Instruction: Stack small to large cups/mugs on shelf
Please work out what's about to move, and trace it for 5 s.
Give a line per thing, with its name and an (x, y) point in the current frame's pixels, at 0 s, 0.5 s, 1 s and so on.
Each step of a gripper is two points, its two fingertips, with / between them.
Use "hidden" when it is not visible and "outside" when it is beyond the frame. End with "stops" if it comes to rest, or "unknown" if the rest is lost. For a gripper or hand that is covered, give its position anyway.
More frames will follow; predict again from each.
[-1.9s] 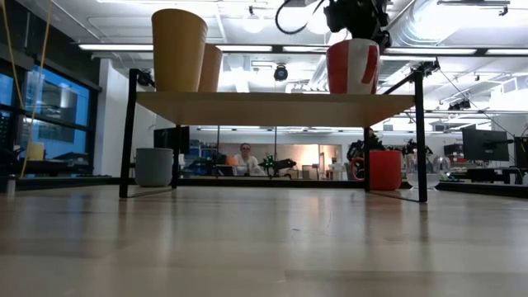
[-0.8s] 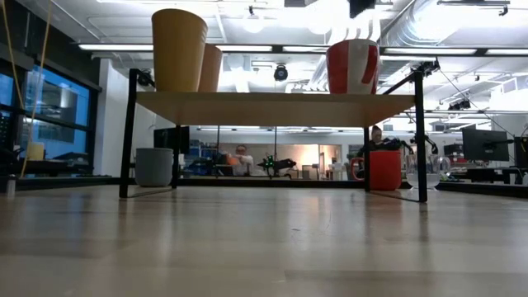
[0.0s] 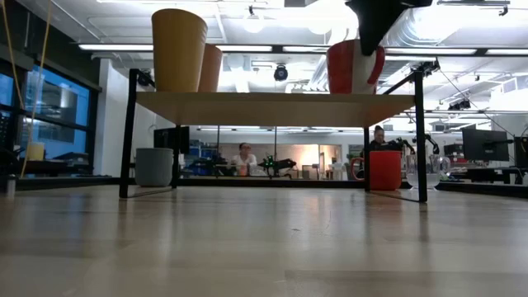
red and white mug: (354, 68) (354, 69) (348, 73) (348, 73) (348, 73) (348, 73) (346, 75) (334, 70) (291, 49) (251, 65) (252, 73)
robot's right gripper: (368, 58)/(368, 58) (365, 66)/(365, 66) (368, 67)/(368, 67) (393, 19)/(402, 29) (371, 53)/(380, 64) (368, 65)/(376, 72) (366, 72)/(369, 74) (357, 67)/(358, 67) (312, 44)/(312, 45) (275, 62)/(276, 63) (277, 72)/(277, 72)

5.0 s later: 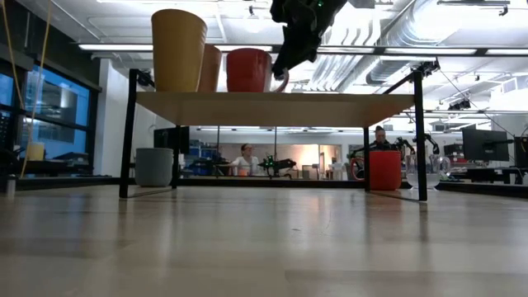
robot's right gripper: (277, 72)/(277, 72) (274, 69)/(276, 72) (273, 67)/(277, 74) (281, 64)/(285, 71) (289, 55)/(292, 62) (300, 73)/(300, 74) (293, 85)/(293, 85) (290, 83)/(290, 83) (305, 55)/(305, 55) outside outside

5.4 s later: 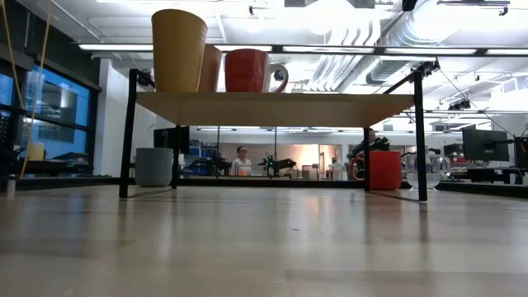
large green mug: hidden hidden hidden hidden hidden (7, 2) (270, 0) (252, 32) (253, 40) (254, 48) (254, 53)
robot's left gripper: outside outside outside outside outside outside outside (230, 19)/(232, 18) (229, 32)/(230, 31) stops

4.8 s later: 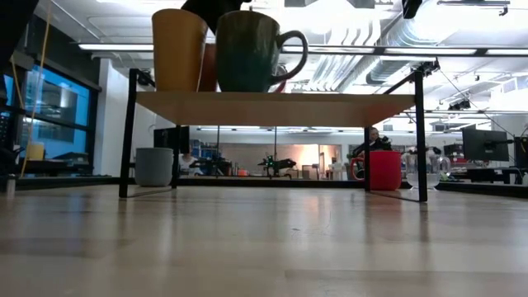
robot's left gripper: (226, 34)/(232, 30) (227, 34)/(233, 30) (229, 25)/(241, 15) outside outside outside outside outside stops
robot's right gripper: outside outside outside outside outside outside outside outside outside (360, 10)/(363, 18) (373, 127)/(392, 131)

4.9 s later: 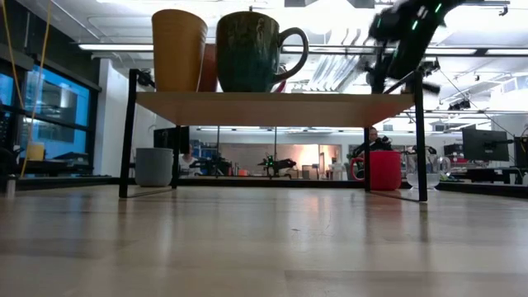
plain bright red mug: (380, 170) (380, 170) (380, 170) (375, 170) (353, 98) (349, 54) (345, 65) (342, 77) stops
robot's right gripper: (372, 111)/(390, 116) (377, 141)/(396, 141) (383, 160)/(396, 159) (390, 160)/(391, 160) (368, 93)/(368, 93) (369, 59)/(369, 59) (366, 83)/(366, 83) (357, 75)/(362, 76) (351, 66)/(363, 71) (343, 26)/(353, 36) (309, 60)/(311, 62)

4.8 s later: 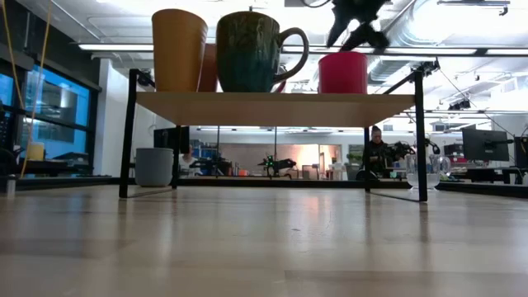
plain bright red mug: (342, 77) (343, 76) (344, 73) (346, 73) (346, 73) (346, 73) (345, 74) (334, 76) (316, 81) (310, 81) (307, 82)
robot's right gripper: (329, 49)/(337, 57) (307, 86)/(307, 86) (321, 94)/(321, 94) (344, 64)/(344, 64) (379, 35)/(384, 48) (378, 57)/(386, 68) (373, 72)/(377, 79) (359, 78)/(359, 79) (336, 86)/(336, 87) (328, 85)/(329, 86) (328, 84)/(329, 86)

